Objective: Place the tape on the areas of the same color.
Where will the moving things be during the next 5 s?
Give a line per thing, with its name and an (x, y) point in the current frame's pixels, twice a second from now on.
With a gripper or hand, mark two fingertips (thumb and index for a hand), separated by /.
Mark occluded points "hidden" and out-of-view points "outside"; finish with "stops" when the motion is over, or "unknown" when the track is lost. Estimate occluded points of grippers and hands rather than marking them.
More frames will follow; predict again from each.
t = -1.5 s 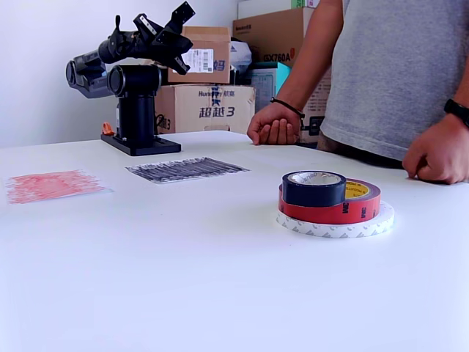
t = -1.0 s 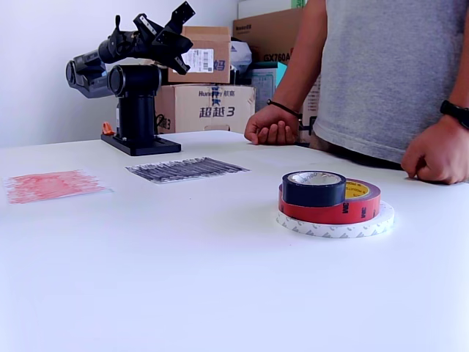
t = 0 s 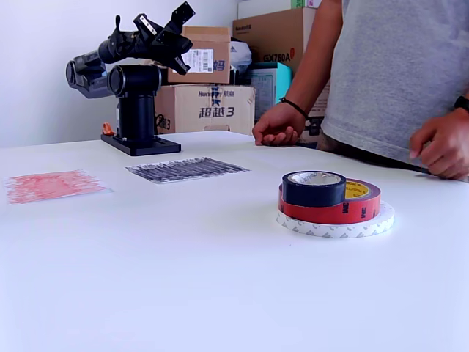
black robot gripper: (182, 73)/(188, 69) (182, 73)/(188, 69) (182, 73)/(188, 69) (184, 63)/(190, 59) outside outside outside outside (269, 79)/(276, 78) (272, 82)/(291, 77) (273, 116)/(303, 109)
hand with bracelet on the left: (258, 144)/(266, 142) (266, 142)/(256, 140) (274, 141)/(247, 137) (276, 141)/(247, 138) stops

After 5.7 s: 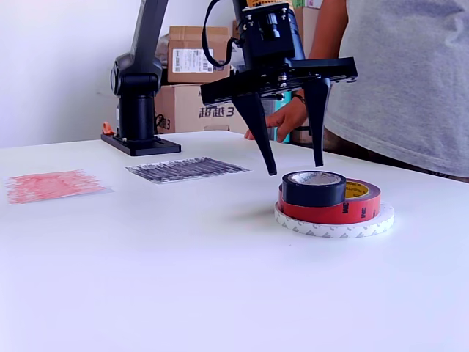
black tape roll: (314, 188) (312, 187) (314, 186) (306, 184) (281, 133) (242, 92) (210, 120) (192, 161) stops
black robot gripper: (273, 174)/(319, 166) (266, 189)/(312, 181) (274, 193)/(304, 188) (272, 188)/(289, 185) (251, 138)/(266, 136) (221, 98)/(232, 96) (195, 127)/(204, 124) (179, 168)/(189, 165) (179, 166)/(191, 163) (190, 151)/(214, 149) (244, 117)/(279, 113)
hand with bracelet on the left: (280, 141)/(246, 138) (279, 141)/(246, 138) (279, 141)/(246, 138) (279, 141)/(246, 138) (279, 141)/(246, 138) (280, 140)/(247, 137) (281, 140)/(247, 137) (282, 140)/(248, 137) (288, 140)/(250, 137) (301, 145)/(265, 140) (327, 153)/(302, 148)

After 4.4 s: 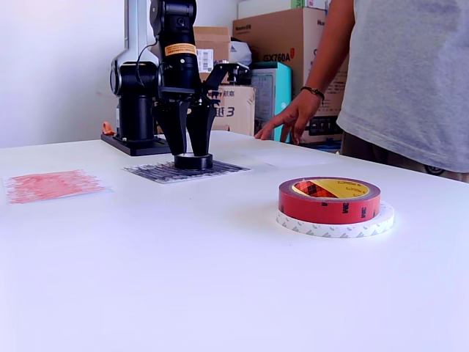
red tape roll: (330, 200) (330, 200) (330, 200) (330, 200) (330, 200) (330, 200) (330, 200) (330, 200) (330, 200) (328, 171) (326, 123)
black robot gripper: (180, 158)/(201, 156) (233, 124)/(266, 120) (287, 89)/(331, 85) (299, 95)/(351, 90) (284, 130)/(339, 124) (268, 158)/(322, 153) (255, 177)/(302, 174) (259, 191)/(305, 187) (264, 206)/(307, 200) (268, 183)/(306, 177) (273, 135)/(302, 130)
hand with bracelet on the left: (295, 143)/(257, 138) (322, 151)/(294, 146) (348, 159)/(332, 154) (368, 162)/(357, 159) (384, 163)/(373, 162) (400, 163)/(389, 165) (412, 162)/(399, 169) (412, 161)/(400, 169) (412, 160)/(400, 169) (414, 161)/(401, 169) (416, 162)/(404, 169)

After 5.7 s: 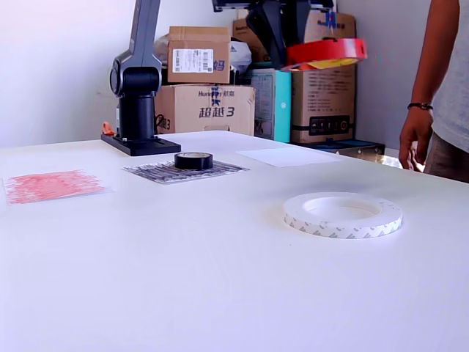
red tape roll: (322, 55) (160, 62) (37, 103) (25, 138) (55, 150) (63, 155) (63, 158) (61, 164) (59, 168) (55, 169) (52, 174)
black robot gripper: (281, 68)/(297, 64) (112, 73)/(129, 69) (6, 110)/(16, 107) (5, 142)/(9, 140) (19, 155)/(33, 153) (23, 160)/(38, 158) (23, 163)/(38, 161) (22, 168)/(37, 167) (20, 173)/(35, 170) (15, 170)/(33, 169) (10, 168)/(33, 169)

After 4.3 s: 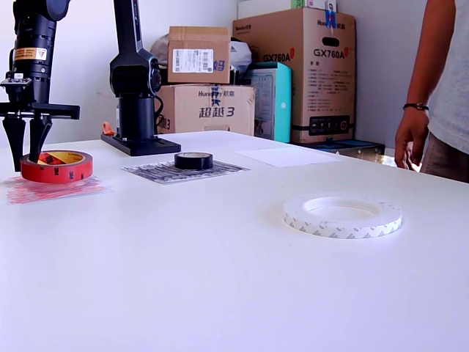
red tape roll: (56, 166) (53, 172) (50, 177) (48, 180) stops
white tape roll: (343, 216) (343, 216) (343, 216) (343, 216) (343, 216) (343, 216) (343, 216) (349, 246) (295, 285) (232, 298) (232, 298)
black robot gripper: (18, 171)/(33, 169) (12, 169)/(33, 169) (7, 167)/(33, 169) (4, 166)/(33, 169) outside outside (270, 132)/(323, 125) (279, 206)/(327, 199) (223, 167)/(278, 161) (118, 169)/(174, 166) (117, 150)/(178, 144)
hand with bracelet on the left: (415, 164)/(401, 169) (416, 164)/(401, 169) (416, 164)/(401, 169) (417, 163)/(402, 169) (417, 162)/(403, 169) (416, 160)/(404, 169) (418, 149)/(410, 158) (419, 150)/(413, 163) (420, 146)/(412, 158) (429, 135)/(418, 140) (427, 136)/(416, 142)
hand with watch on the right: outside outside outside outside outside outside (427, 184)/(379, 191) (442, 216)/(399, 223) (426, 246)/(364, 254) (382, 224)/(334, 234) (379, 224)/(329, 231)

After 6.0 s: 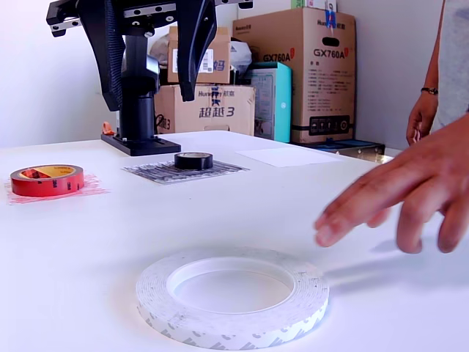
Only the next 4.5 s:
white tape roll: (232, 298) (268, 244) (295, 208) (303, 201) stops
black robot gripper: (115, 110)/(188, 100) (151, 154)/(221, 145) (196, 183)/(262, 176) (247, 184)/(303, 177) (263, 167)/(310, 161) (248, 138)/(287, 136) (240, 144)/(277, 142) (240, 160)/(276, 157) (241, 176)/(278, 172) (243, 189)/(278, 185)
hand with bracelet on the left: (424, 138)/(411, 146) (425, 140)/(413, 146) (430, 147)/(421, 153) (431, 158)/(425, 167) (426, 162)/(418, 172) (427, 163)/(418, 172) (428, 163)/(418, 172) (427, 163)/(417, 172) stops
hand with watch on the right: (372, 223)/(319, 225) (374, 208)/(314, 206) (375, 199)/(311, 194) outside outside outside outside outside outside outside

